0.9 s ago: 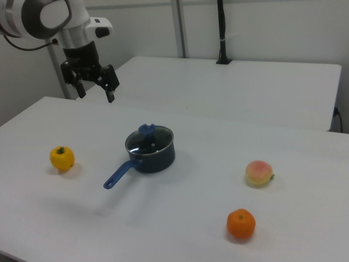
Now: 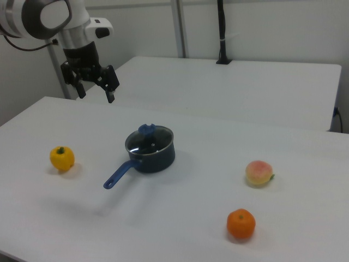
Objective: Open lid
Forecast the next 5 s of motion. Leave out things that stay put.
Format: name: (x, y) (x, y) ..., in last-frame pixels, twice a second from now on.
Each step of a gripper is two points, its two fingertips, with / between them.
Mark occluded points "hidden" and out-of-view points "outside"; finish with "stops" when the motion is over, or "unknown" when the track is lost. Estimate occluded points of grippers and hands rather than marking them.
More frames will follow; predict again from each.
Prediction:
glass lid with blue knob: (149, 139) (149, 139) (149, 139) (149, 139) (149, 139) (149, 139) (149, 139) (147, 138) (143, 132) (129, 128) (100, 138)
gripper: (111, 101)/(84, 97) (123, 101)/(97, 96) (141, 100)/(116, 96) (147, 112)/(124, 109) (153, 125)/(130, 124) (158, 130)/(137, 129) (157, 130)/(136, 130) (154, 132)/(141, 132) (154, 123)/(140, 123) (142, 116)/(127, 116) (112, 125)/(95, 126)

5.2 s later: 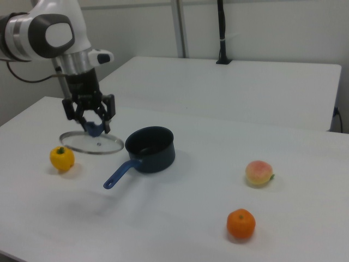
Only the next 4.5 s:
glass lid with blue knob: (92, 141) (79, 186) (78, 201) (83, 201) (88, 201) stops
gripper: (106, 132)/(88, 133) (90, 186)/(71, 185) (90, 201)/(73, 200) (96, 193)/(82, 193) (93, 192)/(79, 191) (96, 174)/(77, 172) (87, 136)/(69, 132) (103, 112)/(83, 105) (113, 109)/(86, 106) unknown

